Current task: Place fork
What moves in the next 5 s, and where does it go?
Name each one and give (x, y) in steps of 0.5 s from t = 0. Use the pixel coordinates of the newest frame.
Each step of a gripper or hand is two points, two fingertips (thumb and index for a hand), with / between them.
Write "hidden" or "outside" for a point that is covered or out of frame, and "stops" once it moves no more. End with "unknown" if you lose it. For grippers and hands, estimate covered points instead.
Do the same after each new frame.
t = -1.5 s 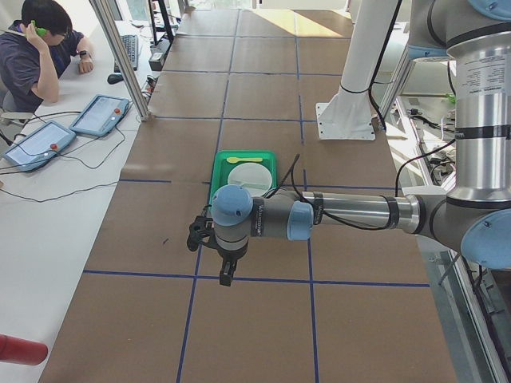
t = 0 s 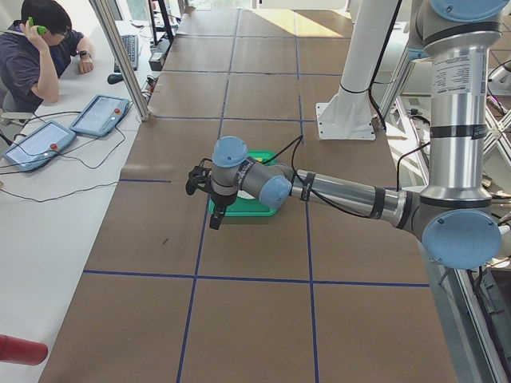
pale plastic fork: hidden hidden (251, 185) (251, 185) (251, 185) (251, 185) (249, 185) (242, 187) (238, 191) (239, 198) (240, 204)
robot gripper: (214, 229)/(216, 225) (226, 212)/(227, 208) (238, 195)/(239, 191) (243, 193)/(244, 188) (248, 192)/(249, 186) (252, 190)/(252, 184) (252, 187)/(252, 185) (244, 190)/(245, 187) (241, 196)/(242, 192) (244, 204)/(244, 199) (246, 213)/(246, 206)
hand on the left: (30, 22)/(22, 25) (31, 26)/(21, 26) (31, 30)/(21, 26) (31, 29)/(22, 26) (32, 29)/(22, 26) (32, 28)/(23, 26) (31, 29)/(21, 27) (33, 27)/(21, 28) (35, 26)/(22, 28) (38, 26)/(26, 28) (41, 27)/(31, 28)

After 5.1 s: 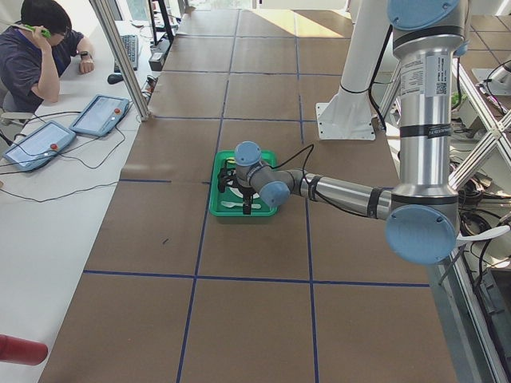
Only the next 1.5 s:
robot gripper: (247, 214)/(247, 207) (233, 247)/(234, 241) (232, 275)/(233, 270) (233, 290)/(234, 285)

